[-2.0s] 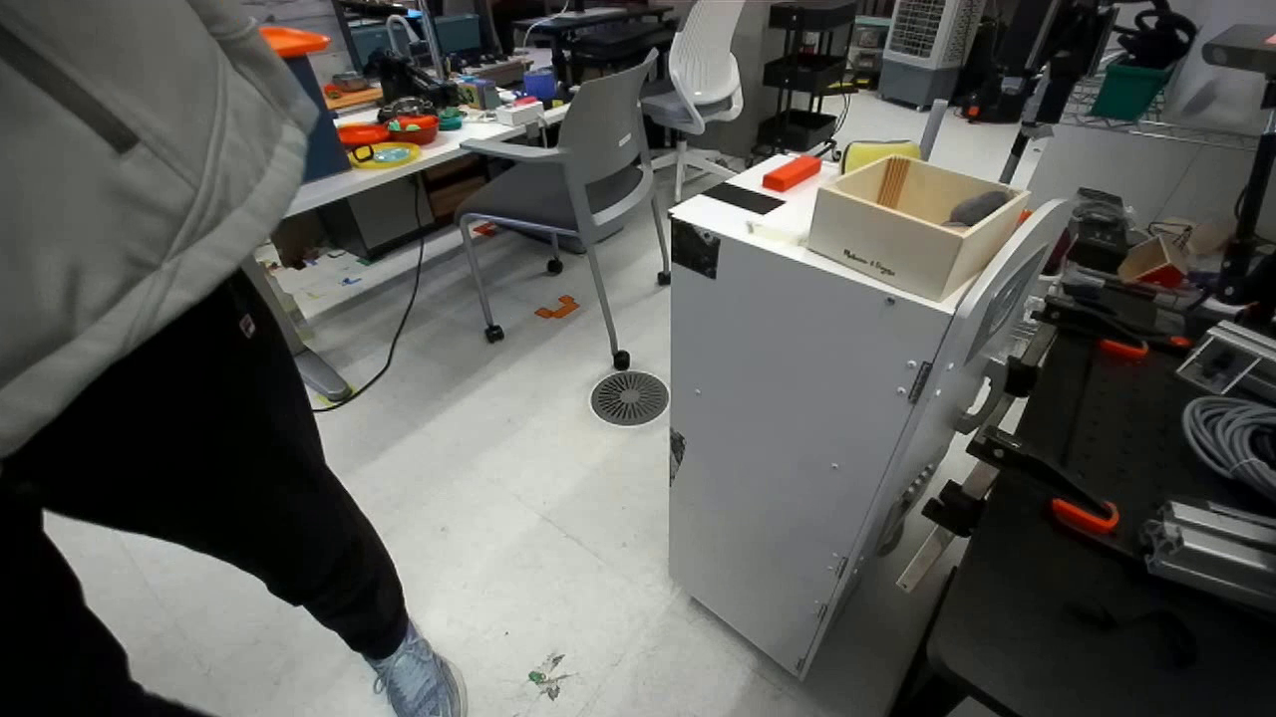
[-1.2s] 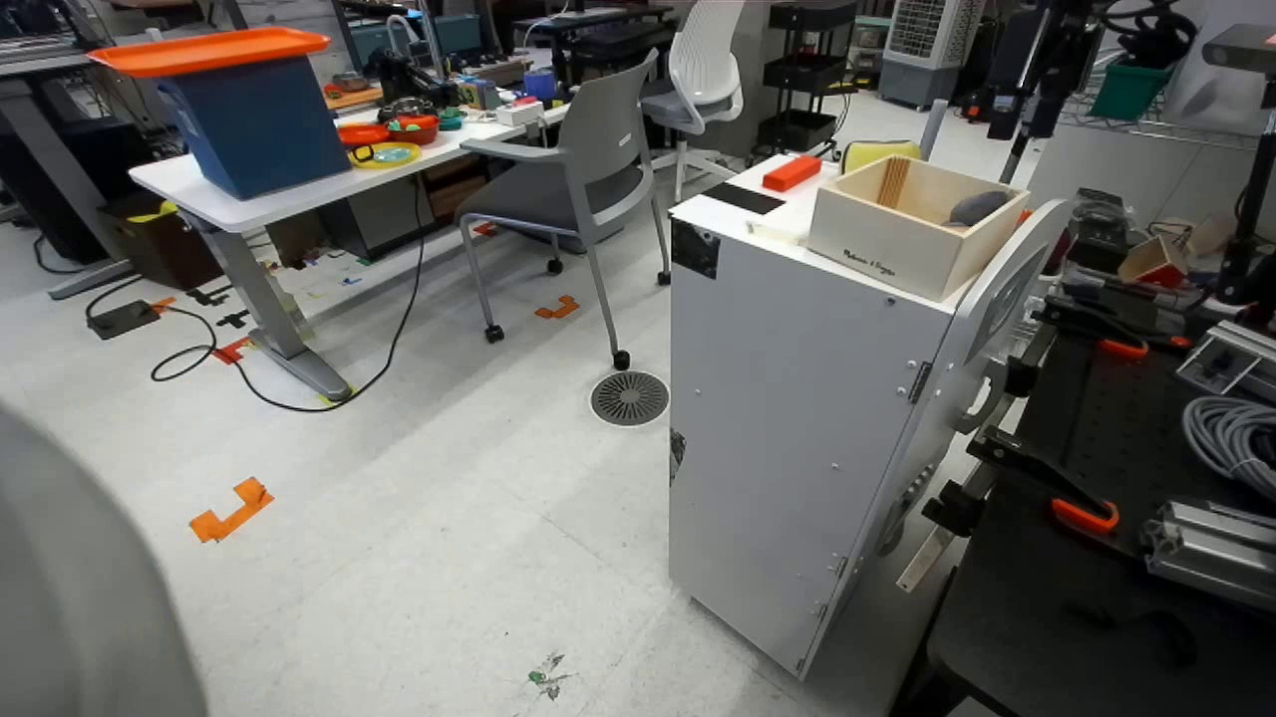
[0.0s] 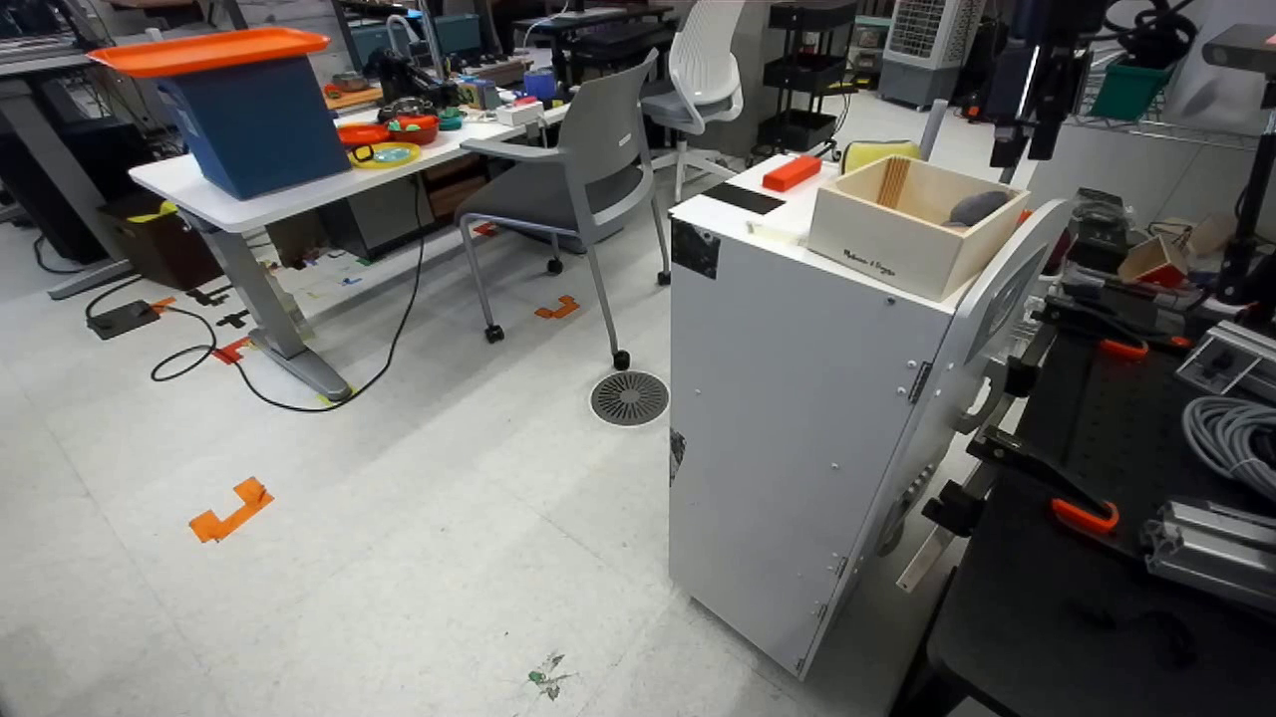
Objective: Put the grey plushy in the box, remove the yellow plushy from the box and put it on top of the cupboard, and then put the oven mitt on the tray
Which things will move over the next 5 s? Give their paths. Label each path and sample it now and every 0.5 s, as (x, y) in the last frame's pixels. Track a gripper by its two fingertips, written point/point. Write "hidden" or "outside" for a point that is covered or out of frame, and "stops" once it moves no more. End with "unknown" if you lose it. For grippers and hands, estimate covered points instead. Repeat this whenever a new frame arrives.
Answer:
gripper: (1039, 160)/(1005, 168) (1035, 154)/(1001, 163) (1031, 156)/(997, 164) (1028, 154)/(995, 163) (1039, 153)/(1004, 161) (1031, 156)/(996, 167) (1014, 168)/(980, 178) (1010, 182)/(976, 192) (1005, 191)/(974, 202) stops

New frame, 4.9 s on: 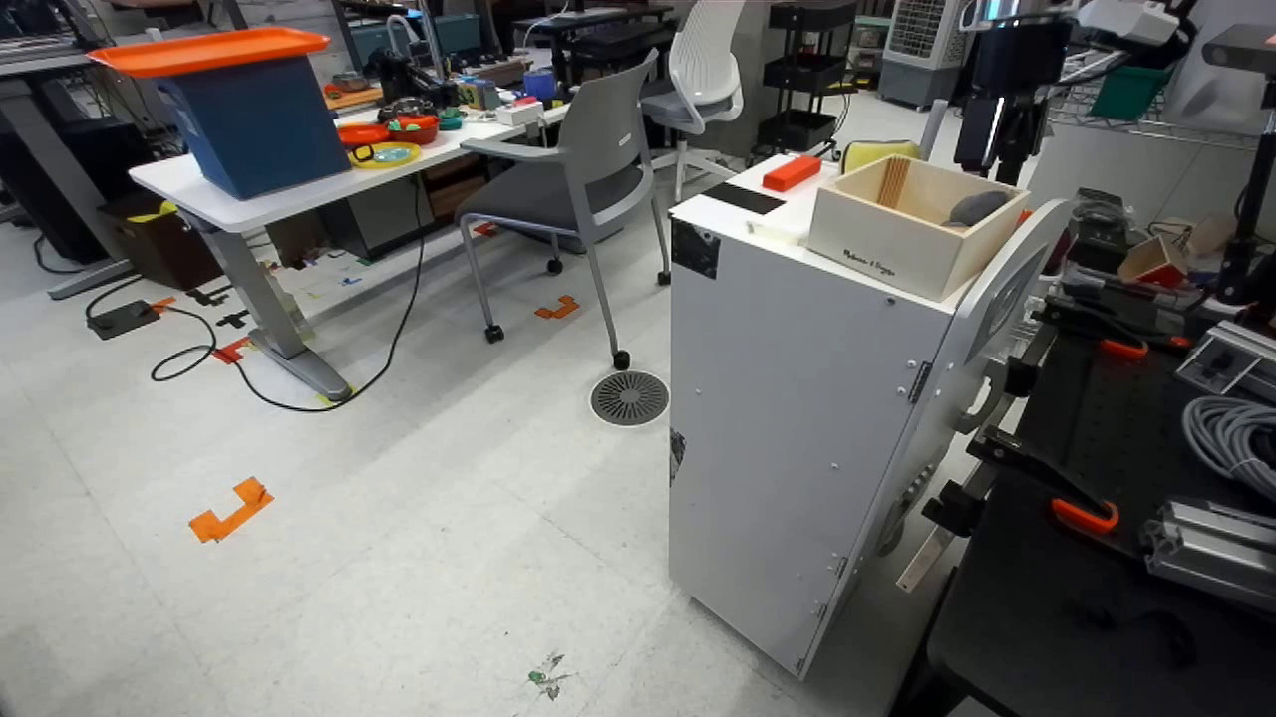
red checkered oven mitt: (991, 219) (990, 216) (981, 195) (981, 195) hidden hidden hidden hidden hidden hidden hidden
gripper: (1002, 198)/(971, 209) (993, 206)/(974, 213) (985, 207)/(979, 209) (985, 207)/(979, 209) (988, 196)/(973, 201) (995, 171)/(964, 178) (993, 169)/(962, 175) (997, 171)/(966, 177) (982, 176)/(955, 164) (996, 160)/(971, 143) (1016, 153)/(994, 134)

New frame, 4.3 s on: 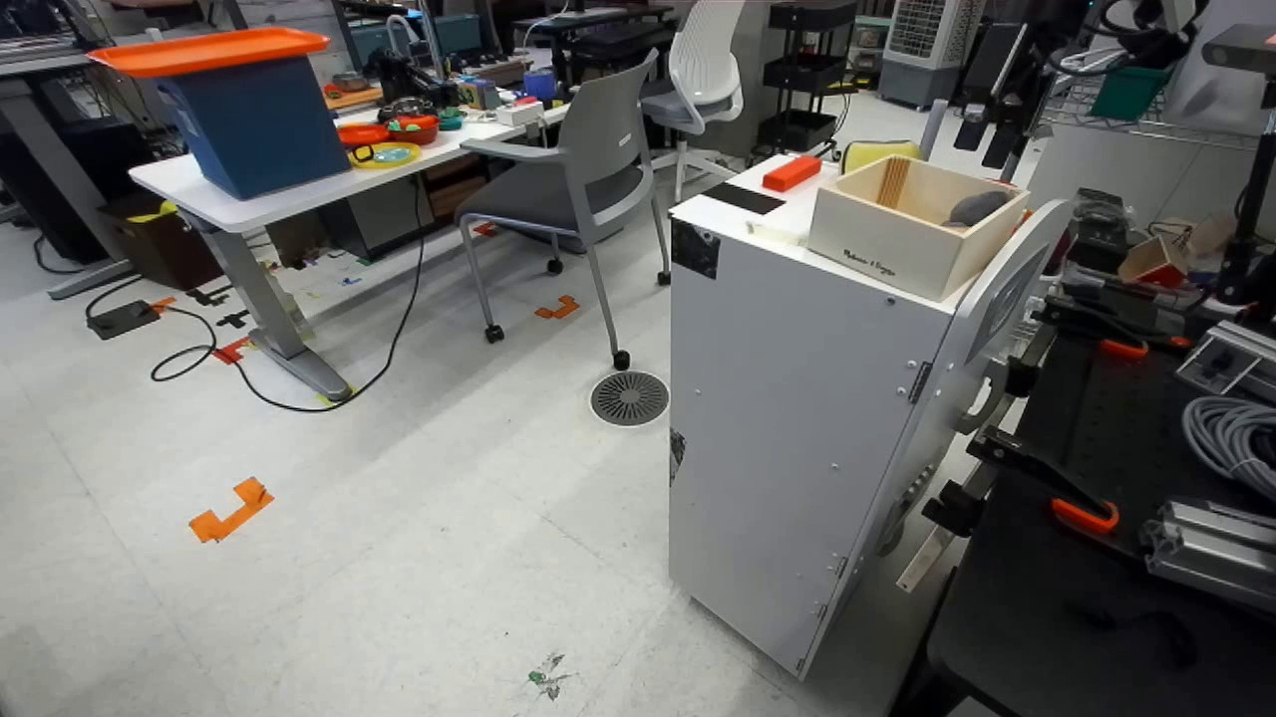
gripper: (992, 168)/(967, 153) (1009, 147)/(984, 130) (1027, 169)/(1008, 147) (1033, 163)/(1015, 140) (1039, 157)/(1020, 135) (1019, 174)/(1000, 154) (1008, 185)/(989, 167) (998, 193)/(989, 185) (992, 190)/(992, 190) (986, 183)/(986, 182) (997, 165)/(997, 165)

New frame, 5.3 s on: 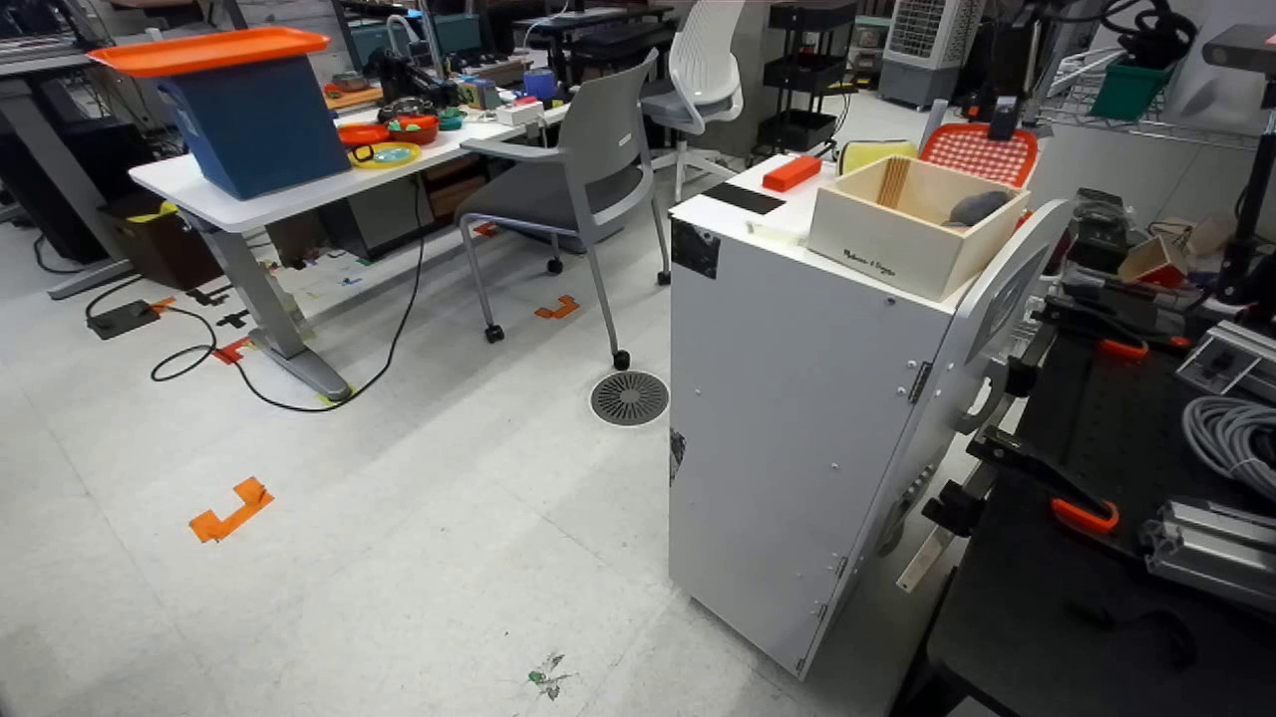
red checkered oven mitt: (971, 175) (962, 157) (954, 140) (953, 120) (982, 94) (1011, 67) hidden hidden hidden hidden hidden
gripper: (1001, 141)/(1001, 140) (1003, 117)/(1003, 116) (992, 98)/(992, 98) (983, 80)/(983, 80) (1013, 41)/(1012, 41) (1048, 22)/(1047, 22) (1054, 43)/(1053, 43) (1037, 66)/(1036, 66) (1044, 61)/(1021, 61) (1058, 50)/(1014, 50) (1057, 74)/(1019, 82)

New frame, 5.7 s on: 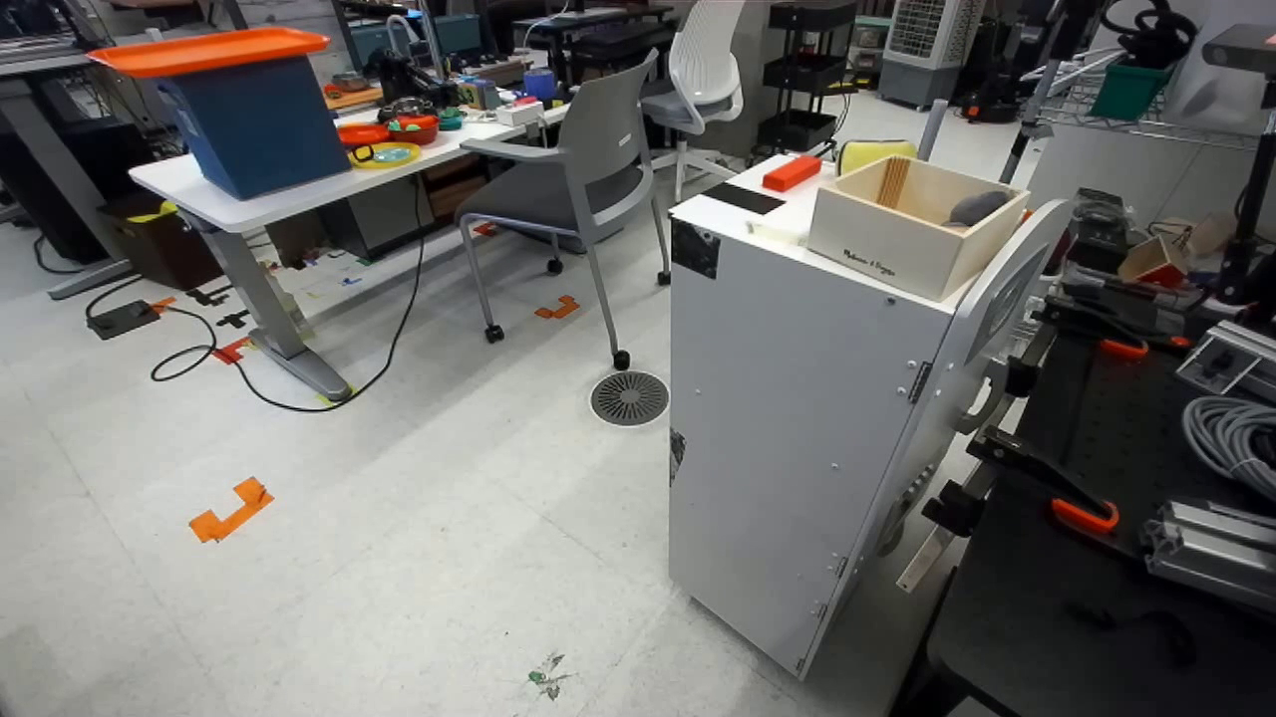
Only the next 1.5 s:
gripper: (1059, 61)/(1024, 73) (1082, 9)/(1049, 16) stops

